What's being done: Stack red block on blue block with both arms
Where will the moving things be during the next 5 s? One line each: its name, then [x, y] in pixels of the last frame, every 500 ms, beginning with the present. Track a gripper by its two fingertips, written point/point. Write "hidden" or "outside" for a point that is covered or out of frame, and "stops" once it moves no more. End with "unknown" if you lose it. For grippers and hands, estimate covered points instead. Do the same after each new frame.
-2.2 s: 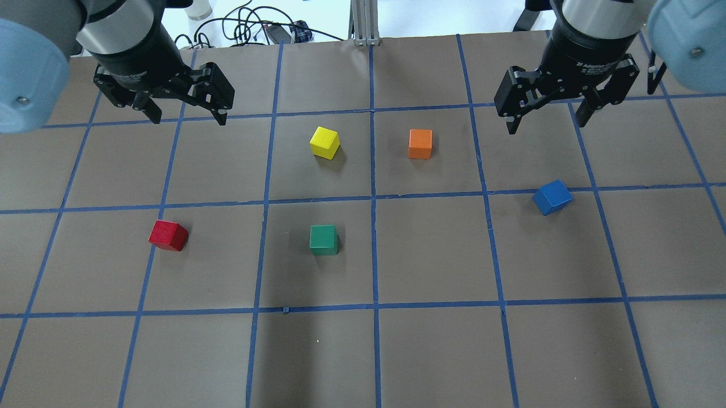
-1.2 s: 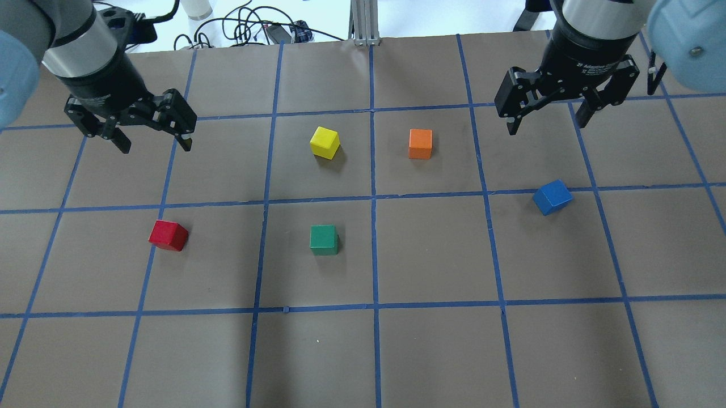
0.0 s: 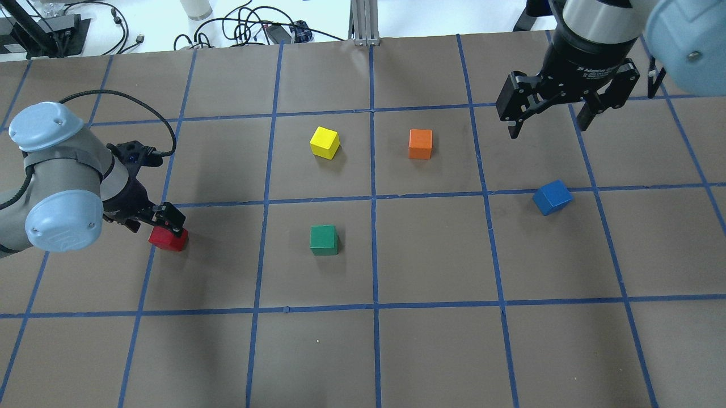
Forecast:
red block: [169, 236] [169, 236] [169, 235] [174, 230] [265, 191] [336, 180] [368, 190] stops
robot's left gripper: [140, 229]/[179, 233] [147, 237]/[184, 241] [154, 233]/[184, 238] [171, 226]/[193, 227] [254, 183]/[277, 181] [342, 181]/[366, 177] [356, 192]/[378, 189] [327, 172]/[367, 169] [237, 141]/[284, 142] [150, 137]/[206, 139] [161, 150]/[218, 147]
robot's right gripper: [515, 132]/[577, 126] [514, 133]/[576, 126] [514, 133]/[576, 127] [514, 133]/[577, 127] [515, 133]/[578, 126] [523, 131]/[585, 125] [525, 136]/[586, 132] [519, 150]/[578, 147] [497, 144]/[551, 142] [425, 146]/[473, 143] [368, 170]/[413, 167]

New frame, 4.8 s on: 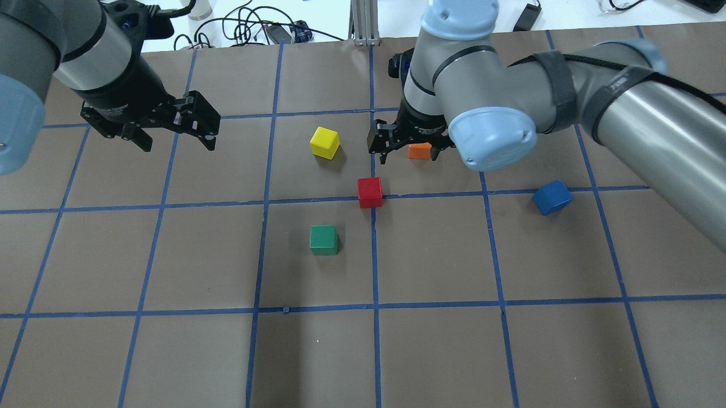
red block: [370, 193] [370, 193] [370, 193] [370, 193] [385, 184] [407, 173] [443, 164] [521, 162] [558, 162] [564, 167] [564, 175]
robot's left gripper: [153, 146]/[211, 145] [163, 151]/[221, 149] [156, 140]/[215, 138] [155, 131]/[214, 130] [159, 132]/[218, 131] [159, 132]/[218, 130] [157, 129]/[216, 128] [160, 132]/[219, 130] [163, 134]/[221, 132] stops
robot's right gripper: [388, 158]/[434, 155] [358, 179]/[400, 176] [352, 190]/[392, 188] [348, 188]/[387, 186] [356, 194]/[380, 193] [371, 184]/[395, 182] [428, 160]/[457, 158] [513, 159]/[542, 156] [552, 163]/[577, 156] [555, 175]/[578, 166] [553, 182]/[575, 173]

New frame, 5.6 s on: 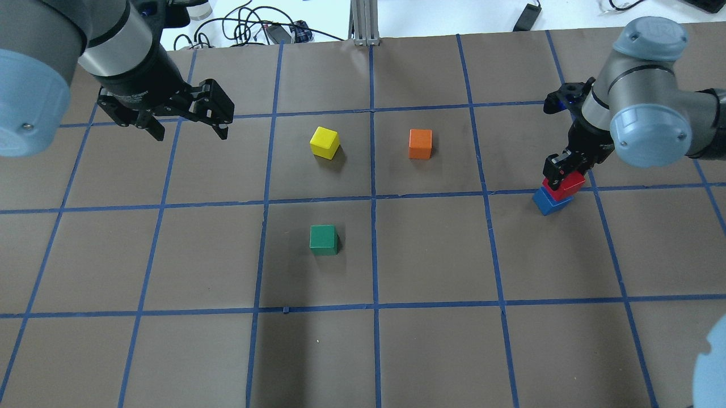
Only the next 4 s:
robot's right gripper: [553, 185]/[575, 176] [552, 190]/[574, 181] [552, 190]/[574, 181] [549, 190]/[580, 177] [565, 170]/[605, 154] [565, 149]/[617, 138] [522, 148]/[580, 139] [510, 148]/[568, 141] [510, 146]/[568, 140]

